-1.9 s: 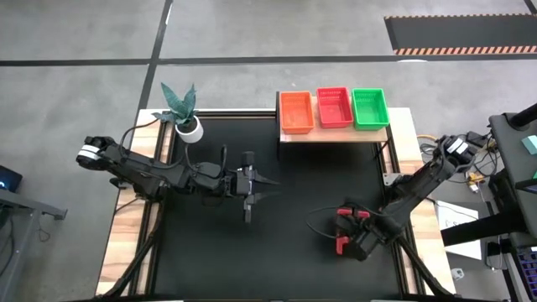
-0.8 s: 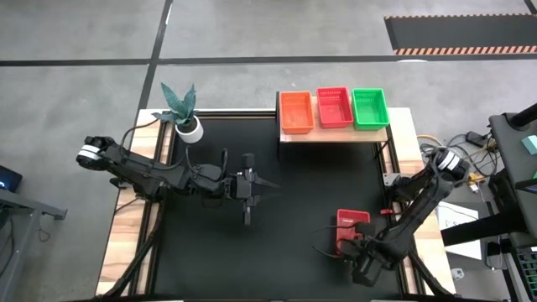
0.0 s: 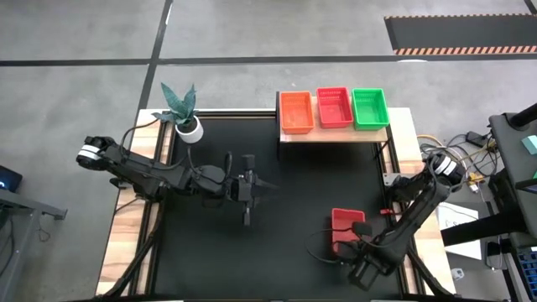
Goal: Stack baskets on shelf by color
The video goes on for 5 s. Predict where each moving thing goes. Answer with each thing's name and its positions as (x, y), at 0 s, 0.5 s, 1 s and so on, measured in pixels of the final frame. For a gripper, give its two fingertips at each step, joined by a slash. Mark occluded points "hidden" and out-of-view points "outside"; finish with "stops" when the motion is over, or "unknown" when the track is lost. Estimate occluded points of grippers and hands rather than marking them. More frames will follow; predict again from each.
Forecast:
red plastic basket: (348, 231) (330, 208) (316, 171) (316, 123) (337, 94) (338, 100) (336, 105) stops
left gripper: (279, 188)/(279, 196) (265, 184)/(264, 192) (252, 181)/(251, 189) (248, 180)/(247, 189) stops
right gripper: (332, 243)/(335, 242) (314, 222)/(316, 221) (301, 184)/(304, 183) (304, 134)/(306, 133) (322, 103)/(325, 102) (323, 109)/(325, 107) (321, 114)/(324, 112) (320, 116)/(322, 115) (319, 117)/(324, 115) (319, 112)/(326, 110) (321, 102)/(326, 98)

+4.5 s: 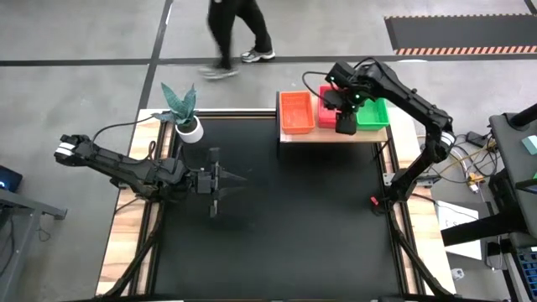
left gripper: (247, 179)/(246, 188) (247, 179)/(246, 188) (247, 179)/(246, 188) (247, 179)/(246, 188) (247, 179)/(246, 188) (247, 179)/(246, 188) (247, 179)/(246, 188) (247, 179)/(246, 188) (231, 177)/(231, 186) (216, 176)/(215, 185) (205, 175)/(204, 184)
right gripper: (319, 112)/(326, 110) (321, 102)/(326, 98) (319, 106)/(325, 102) (319, 109)/(324, 106) (318, 114)/(323, 110) (318, 123)/(323, 119) (317, 126)/(322, 122) (315, 125)/(321, 121) (319, 141)/(322, 137) (322, 157)/(324, 154) (328, 169)/(328, 167)

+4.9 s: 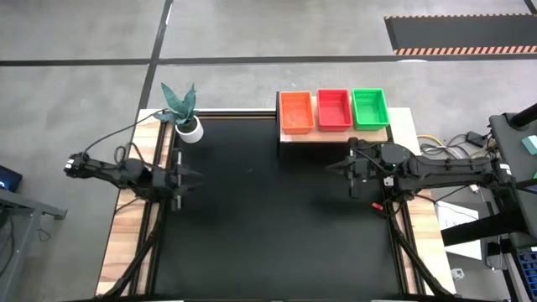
left gripper: (204, 174)/(203, 184) (208, 176)/(207, 184) (211, 178)/(210, 185) (213, 180)/(213, 187) (215, 182)/(214, 188) stops
right gripper: (325, 169)/(326, 167) (339, 168)/(340, 165) (351, 166)/(351, 164) (347, 172)/(347, 170) stops

